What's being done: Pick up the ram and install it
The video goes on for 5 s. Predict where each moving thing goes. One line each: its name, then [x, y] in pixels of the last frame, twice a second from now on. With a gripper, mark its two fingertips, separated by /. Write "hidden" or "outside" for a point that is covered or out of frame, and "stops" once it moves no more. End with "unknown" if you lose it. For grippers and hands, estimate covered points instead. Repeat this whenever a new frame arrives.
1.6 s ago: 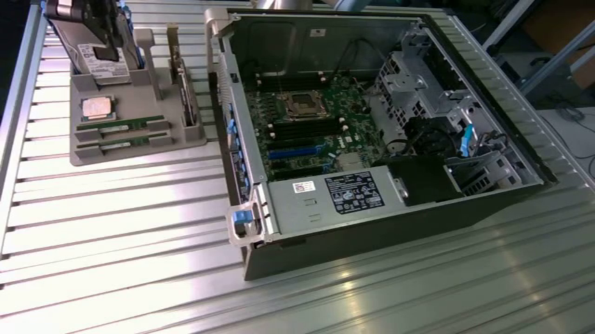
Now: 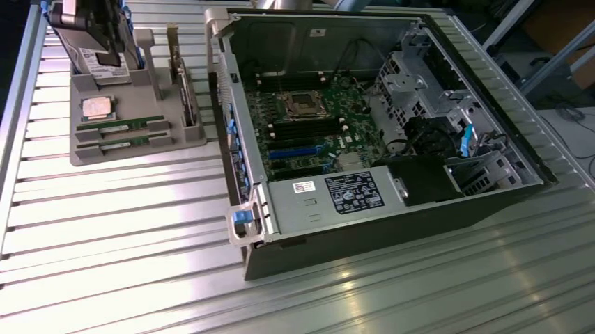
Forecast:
black robot gripper: [110, 66]/[112, 63] [110, 67]/[112, 64] [111, 69]/[112, 66] [111, 70]/[113, 67] [112, 71]/[113, 69] [112, 73]/[114, 70] [113, 75]/[115, 72] [114, 76]/[115, 74] [114, 78]/[116, 76] stops

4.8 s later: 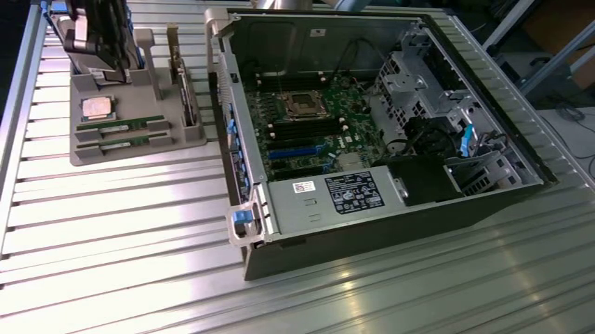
black robot gripper: [115, 82]/[117, 79] [116, 83]/[118, 81] [117, 85]/[119, 83] [118, 87]/[120, 84] [119, 90]/[121, 87] [120, 92]/[122, 90] [121, 95]/[123, 92] [122, 96]/[123, 94] [122, 98]/[124, 95] stops

